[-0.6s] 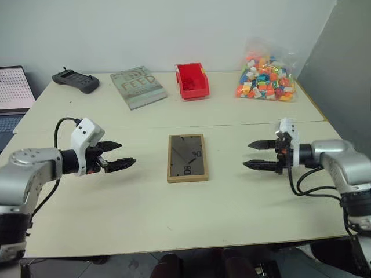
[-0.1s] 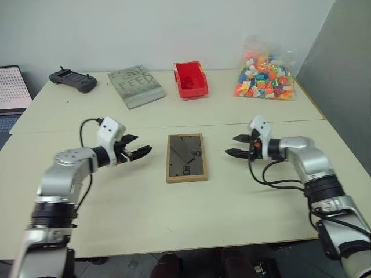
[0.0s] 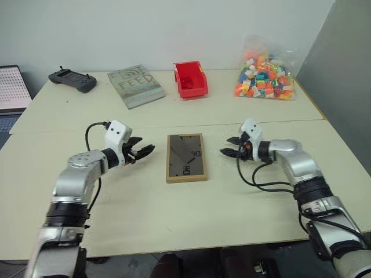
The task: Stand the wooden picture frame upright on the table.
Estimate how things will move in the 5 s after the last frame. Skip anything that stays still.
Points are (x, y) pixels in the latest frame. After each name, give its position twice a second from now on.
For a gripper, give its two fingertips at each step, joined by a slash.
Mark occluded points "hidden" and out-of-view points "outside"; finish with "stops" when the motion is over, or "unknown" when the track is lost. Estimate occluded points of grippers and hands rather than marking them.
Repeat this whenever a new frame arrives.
wooden picture frame: (187, 158) (186, 166) (185, 175) (187, 182) (187, 183) (186, 184) (175, 184) (174, 174) (176, 147) (180, 133) (180, 137)
left gripper: (155, 146)/(143, 138) (157, 171)/(155, 154) (160, 195)/(167, 169) (160, 207)/(171, 183) (166, 203)/(170, 189) (171, 200)/(169, 196) (180, 198)/(174, 197) (178, 188)/(172, 188) (179, 164)/(174, 166) (182, 152)/(177, 155) (182, 155)/(177, 158)
right gripper: (220, 151)/(226, 140) (212, 162)/(216, 154) (204, 173)/(206, 167) (206, 179)/(207, 174) (207, 180)/(208, 176) (208, 181)/(209, 178) (199, 179)/(201, 176) (203, 164)/(205, 160) (195, 132)/(200, 122) (179, 128)/(187, 108) (190, 152)/(192, 127)

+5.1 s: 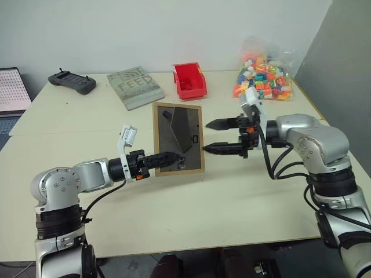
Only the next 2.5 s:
wooden picture frame: (179, 139) (182, 144) (185, 148) (187, 146) (187, 134) (187, 130)
left gripper: (180, 156)/(175, 160) (182, 160)/(177, 164) (184, 165)/(178, 168) (182, 165)/(173, 165) (176, 165)/(157, 157) (174, 166)/(151, 153)
right gripper: (202, 148)/(205, 126) (197, 139)/(201, 128) (193, 130)/(197, 130) (190, 132)/(196, 134) (186, 144)/(195, 140) (184, 149)/(195, 143)

